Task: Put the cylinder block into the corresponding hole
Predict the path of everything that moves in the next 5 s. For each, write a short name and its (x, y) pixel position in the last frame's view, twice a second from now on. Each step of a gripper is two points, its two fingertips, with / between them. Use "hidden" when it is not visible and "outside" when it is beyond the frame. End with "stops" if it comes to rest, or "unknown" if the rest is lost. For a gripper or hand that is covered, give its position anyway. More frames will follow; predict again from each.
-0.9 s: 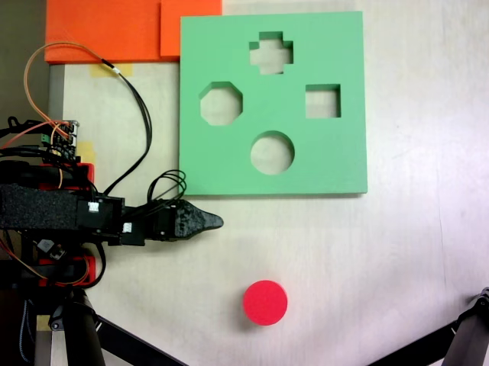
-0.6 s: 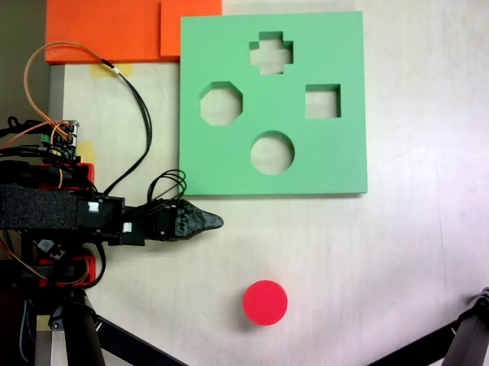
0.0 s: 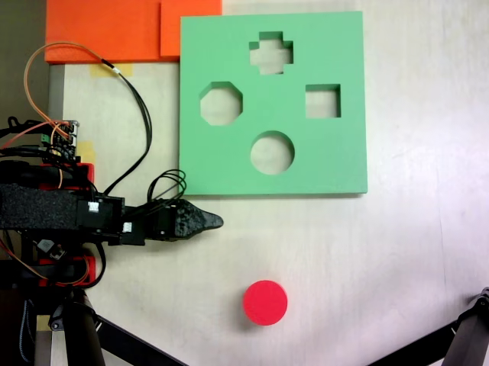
red cylinder block: (265, 303) (265, 303) (265, 303) (265, 303) (268, 302) (282, 297) (306, 278) (306, 278) (311, 274) (306, 260) (277, 200)
gripper: (214, 222)/(181, 223) (234, 238)/(214, 225) (234, 264)/(225, 227) (252, 303)/(247, 253) (281, 316)/(277, 265) (298, 308)/(297, 259) (307, 292)/(302, 254) (322, 296)/(318, 256) (331, 291)/(328, 259) (324, 285)/(320, 253) (300, 188)/(288, 163)

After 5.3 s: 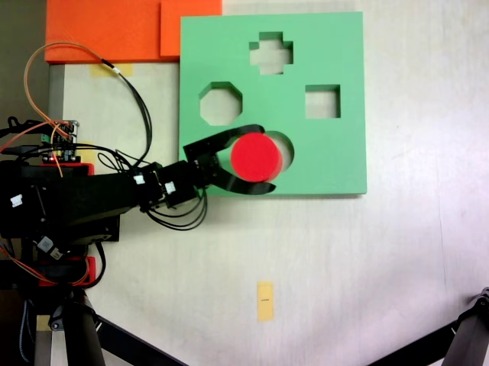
red cylinder block: (256, 157) (261, 156) (270, 150) (275, 148) (276, 147) (272, 150) stops
gripper: (281, 165)/(266, 142) (287, 166)/(267, 146) (295, 156)/(271, 139) (302, 151)/(276, 136) (304, 150)/(277, 135) (302, 158)/(268, 142) (282, 166)/(253, 144) (265, 183)/(244, 176) (246, 201)/(220, 206) (222, 208)/(194, 214) (214, 214)/(182, 218)

